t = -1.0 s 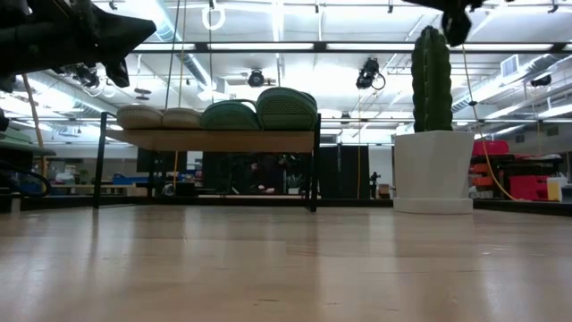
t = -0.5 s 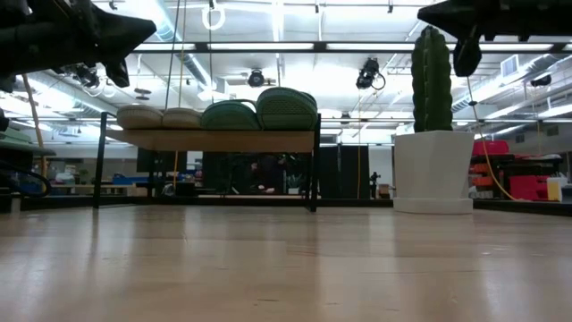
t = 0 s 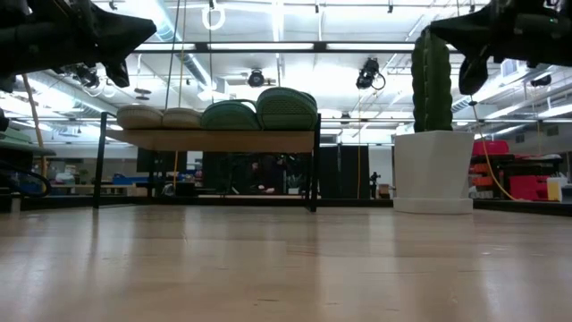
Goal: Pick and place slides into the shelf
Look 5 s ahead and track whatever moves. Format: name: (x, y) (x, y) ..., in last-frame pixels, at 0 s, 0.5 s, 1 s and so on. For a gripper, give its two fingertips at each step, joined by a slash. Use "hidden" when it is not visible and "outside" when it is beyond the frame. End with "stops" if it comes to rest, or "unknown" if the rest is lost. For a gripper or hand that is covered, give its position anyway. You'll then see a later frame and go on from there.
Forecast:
robot's left gripper: (154, 27)/(152, 24) (154, 27)/(152, 23) (154, 26)/(153, 24) (154, 27)/(152, 23) (154, 27)/(153, 24) (154, 27)/(152, 24) (159, 76)/(158, 75) (158, 89)/(157, 88) stops
robot's right gripper: (428, 24)/(428, 24) (445, 23)/(445, 23) (450, 33)/(450, 33) (454, 31)/(454, 31) (451, 76)/(451, 76) (452, 76)/(450, 78) (452, 77)/(450, 78) (452, 71)/(451, 72) stops

